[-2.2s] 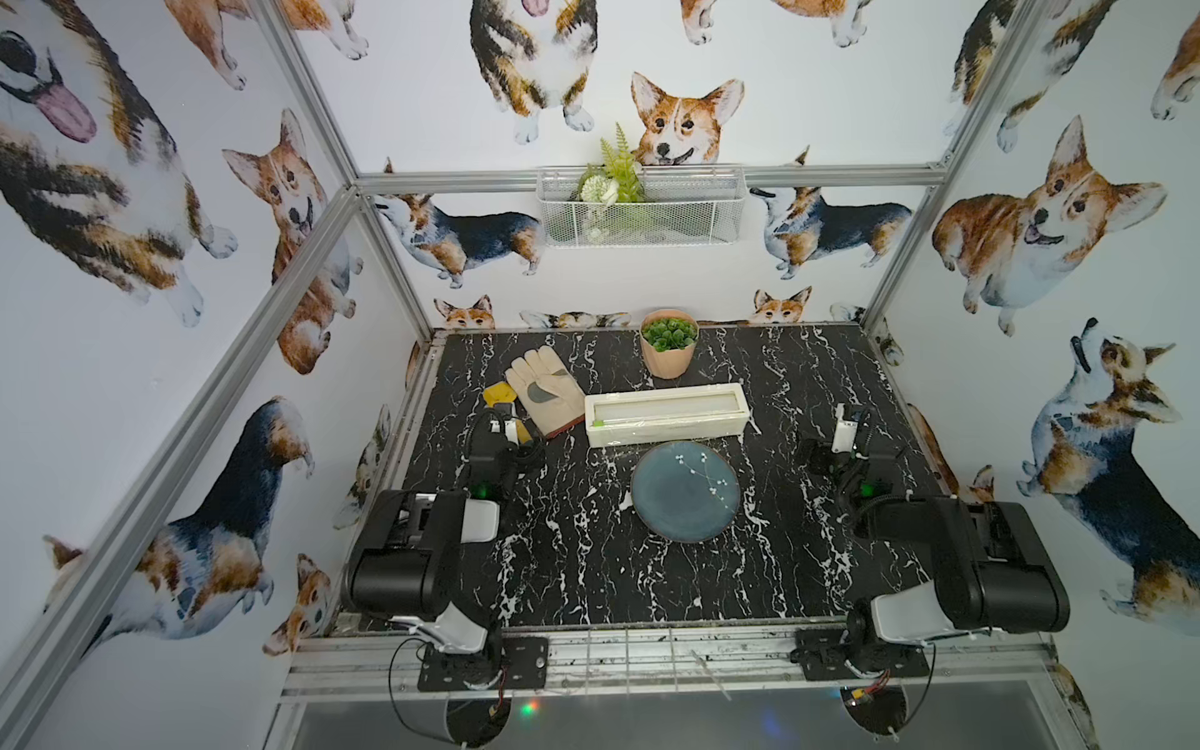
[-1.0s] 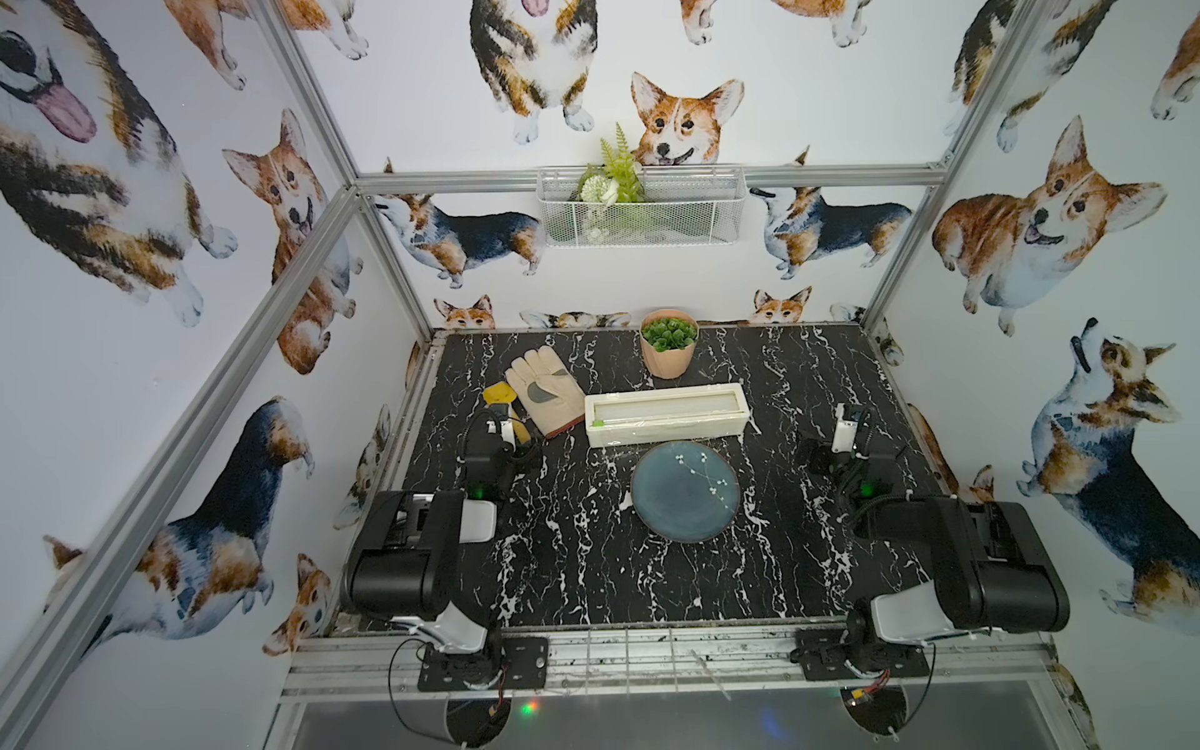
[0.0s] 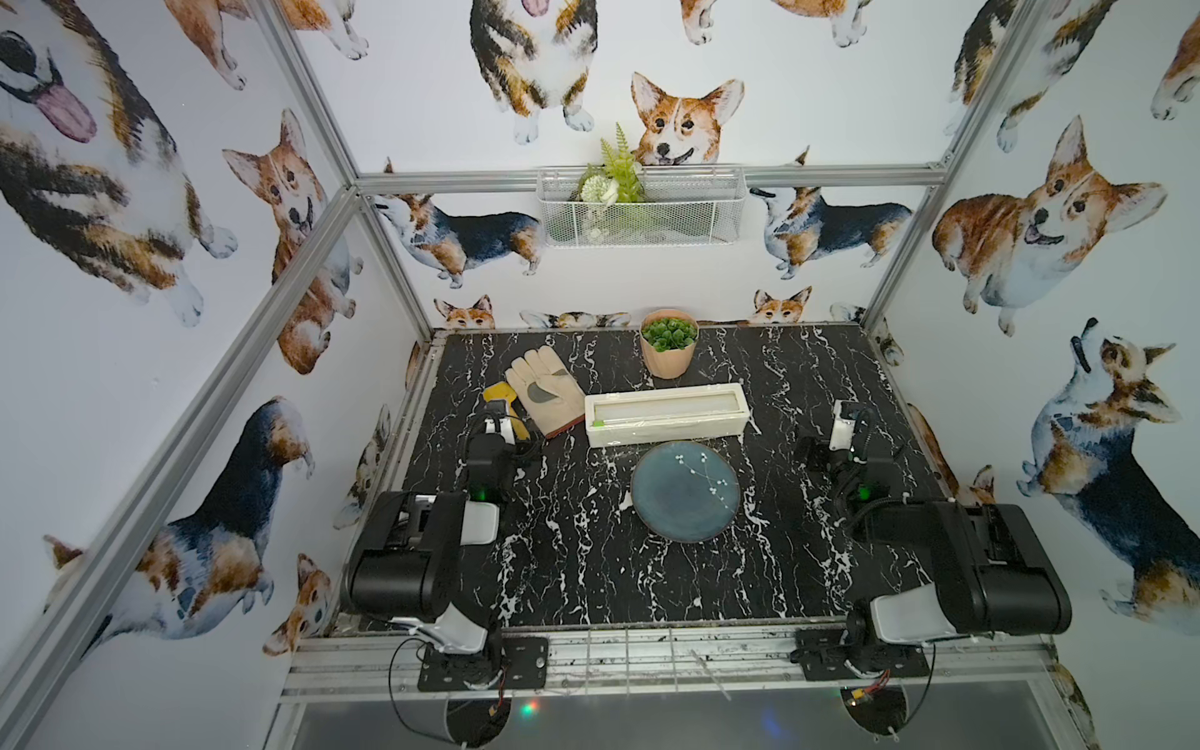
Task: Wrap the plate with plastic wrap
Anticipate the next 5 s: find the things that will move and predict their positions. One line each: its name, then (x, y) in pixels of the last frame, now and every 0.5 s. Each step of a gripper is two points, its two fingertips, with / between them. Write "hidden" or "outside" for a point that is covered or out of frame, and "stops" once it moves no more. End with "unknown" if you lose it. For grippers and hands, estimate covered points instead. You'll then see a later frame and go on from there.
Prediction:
robot's left gripper: (486, 425)/(531, 423) (493, 428)/(537, 429) (486, 376)/(536, 369) (541, 440)/(574, 421) (594, 440)/(622, 425) (612, 415)/(637, 400) (601, 416)/(629, 406) (603, 431)/(625, 422) (609, 426)/(616, 423) (607, 422)/(607, 422) (577, 443)/(602, 431)
robot's right gripper: (795, 427)/(838, 430) (794, 429)/(837, 431) (819, 388)/(868, 398) (824, 416)/(864, 445) (749, 437)/(778, 457) (719, 419)/(740, 437) (724, 425)/(746, 439) (727, 439)/(748, 451) (719, 440)/(739, 449) (723, 441)/(739, 448) (718, 429)/(732, 434)

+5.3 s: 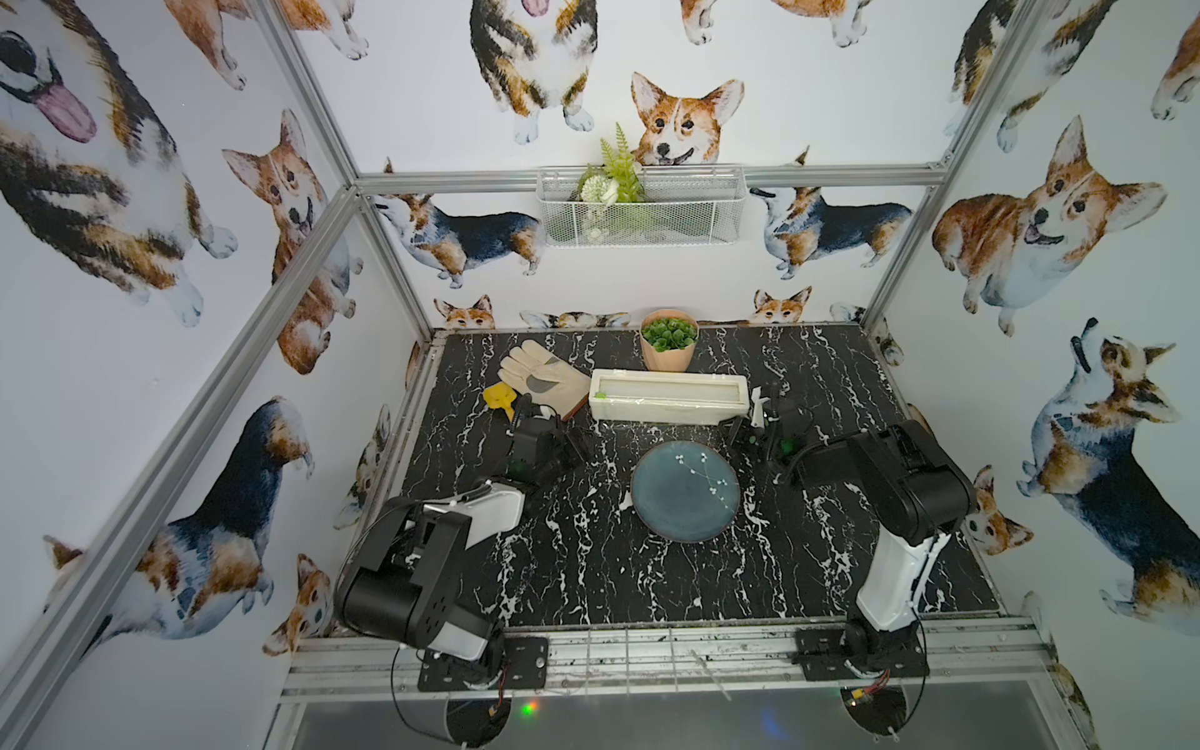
robot's left gripper: (567, 449)/(592, 433) (569, 456)/(591, 441) (585, 441)/(606, 424) (593, 422)/(612, 407) (608, 414)/(624, 404) (617, 417)/(617, 417) (612, 421)/(613, 421) (614, 415)/(614, 415) (617, 414)/(617, 414) (616, 413)/(616, 413) (624, 384)/(624, 384)
robot's right gripper: (719, 426)/(728, 430) (719, 425)/(720, 425) (731, 435)/(735, 438) (734, 437)/(738, 440) (733, 438)/(736, 441) (734, 441)/(738, 444) (733, 429)/(749, 445) (716, 417)/(733, 432) (710, 412)/(721, 422) (722, 412)/(722, 412) (745, 371)/(745, 371)

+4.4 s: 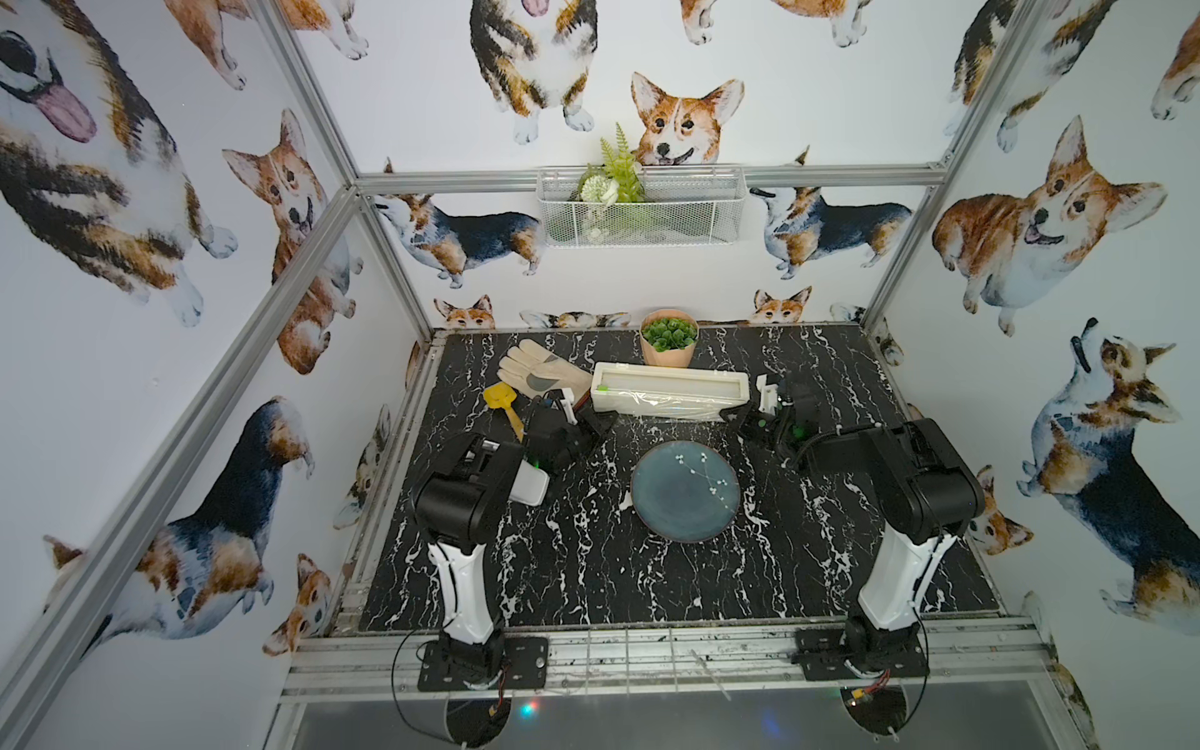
cream plastic wrap dispenser: (669, 392) (677, 401) (691, 412) (684, 410) (679, 409) (667, 409) (666, 409) (668, 409) (675, 409) stops
clear plastic wrap: (669, 399) (681, 394) (689, 378) (685, 368) (680, 361) (666, 356) (672, 355) (678, 351) (683, 353) (685, 375) (684, 430)
robot's left gripper: (616, 414)/(616, 414) (623, 392)/(623, 392) (625, 361)/(625, 360) (604, 350)/(604, 350) (605, 335)/(605, 335) (587, 335)/(587, 335) (592, 332)/(592, 332) (605, 318)/(605, 318) (605, 306)/(605, 306) (607, 357)/(608, 357) (607, 427)/(607, 427)
robot's right gripper: (721, 413)/(721, 413) (740, 379)/(740, 379) (757, 347)/(757, 348) (748, 324)/(748, 324) (752, 312)/(752, 312) (730, 301)/(730, 301) (746, 299)/(746, 299) (766, 294)/(766, 294) (769, 277)/(769, 277) (774, 368)/(774, 368) (774, 464)/(774, 464)

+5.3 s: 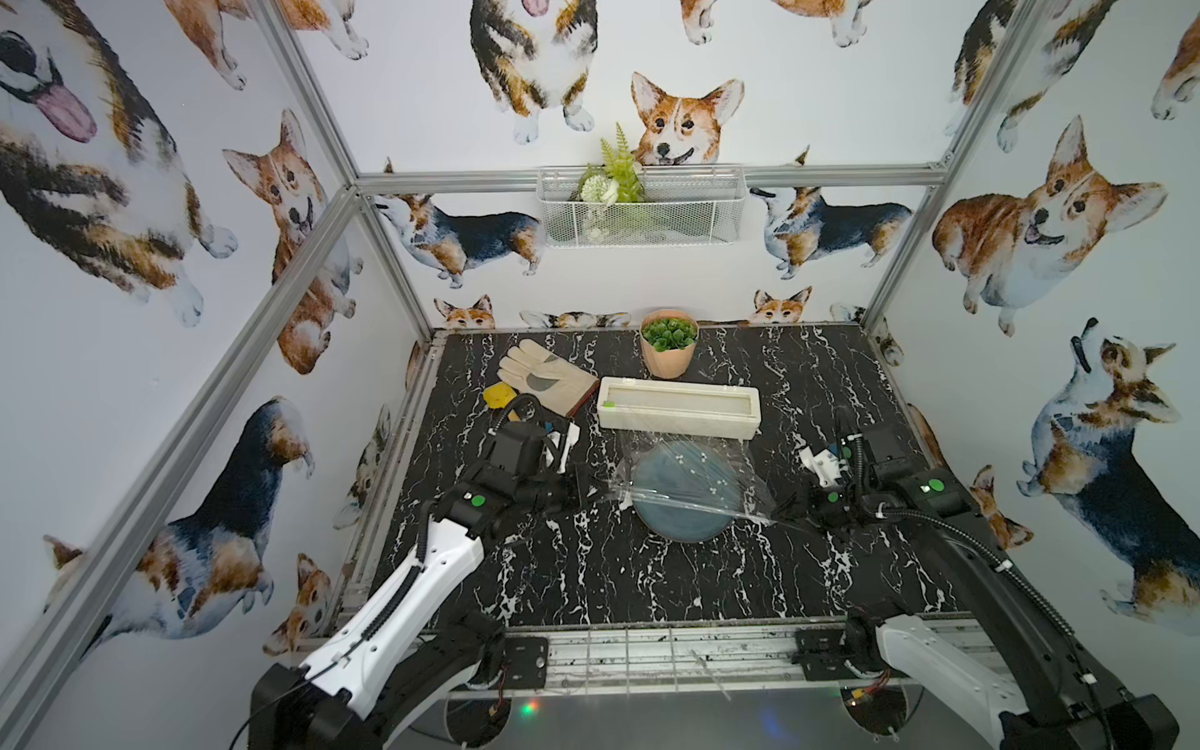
blue round plate: (684, 491) (684, 491) (684, 491) (684, 490) (683, 485) (682, 482) (681, 482) (681, 476) (686, 465) (691, 458) (686, 451)
robot's left gripper: (606, 486)/(606, 486) (607, 531)/(607, 531) (603, 539)/(603, 539) (607, 525)/(607, 525) (620, 505)/(620, 505) (591, 505)/(611, 497) (606, 495)/(627, 486) (613, 499)/(630, 489) (622, 495)/(641, 481) (648, 478)/(662, 462) (669, 475)/(680, 463)
robot's right gripper: (773, 514)/(773, 514) (765, 555)/(765, 555) (760, 558)/(760, 558) (752, 534)/(752, 535) (734, 506)/(737, 508) (763, 513)/(778, 523) (721, 506)/(735, 520) (705, 486)/(714, 497) (732, 478)/(732, 479) (727, 474)/(728, 475) (720, 465)/(721, 467)

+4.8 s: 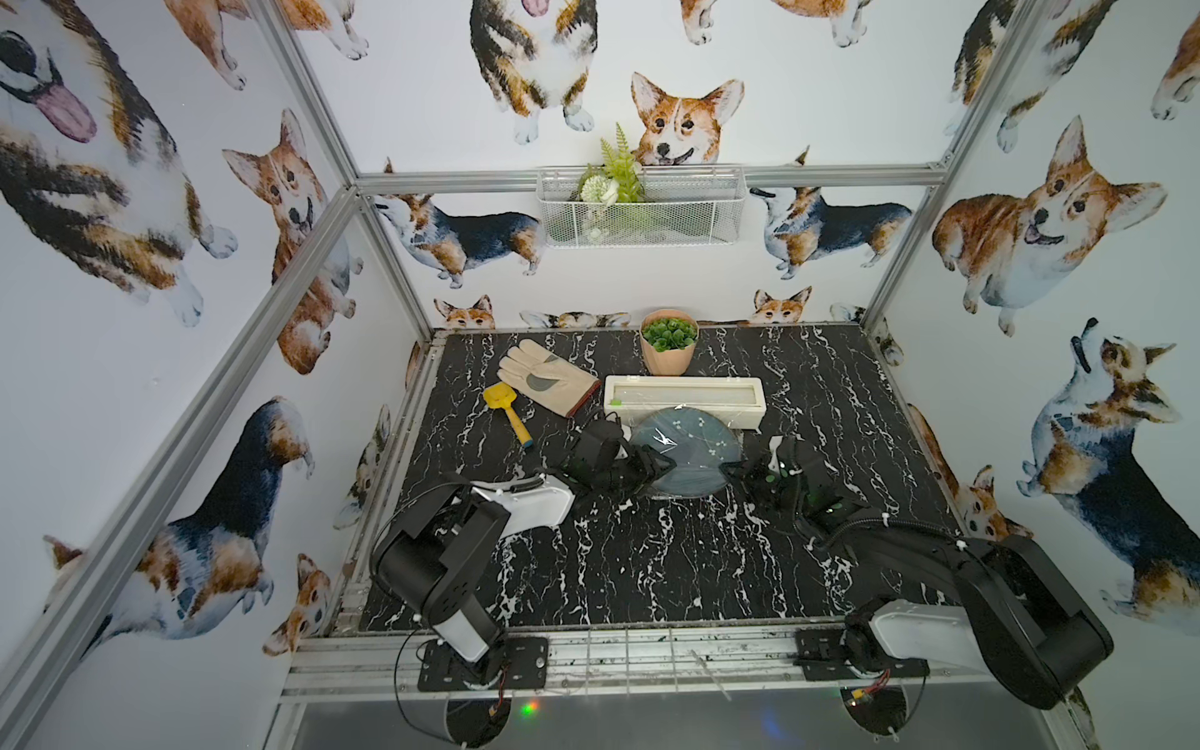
blue round plate: (684, 452) (690, 448) (690, 469) stops
robot's left gripper: (660, 479)/(673, 464) (674, 470)/(677, 466) (655, 490)/(670, 474) (620, 476)/(637, 461) (593, 441)/(609, 426) (604, 412)/(617, 397) (604, 400)/(617, 384) (590, 396)/(604, 385) (597, 399)/(613, 391) (615, 398)/(632, 391) (617, 402)/(634, 396)
robot's right gripper: (721, 467)/(722, 469) (723, 467)/(724, 469) (724, 480)/(724, 482) (719, 491)/(720, 493) (748, 472)/(760, 494) (759, 427)/(768, 451) (753, 384)/(758, 406) (719, 370)/(741, 383) (736, 370)/(761, 378) (761, 384)/(773, 390) (752, 394)/(767, 401)

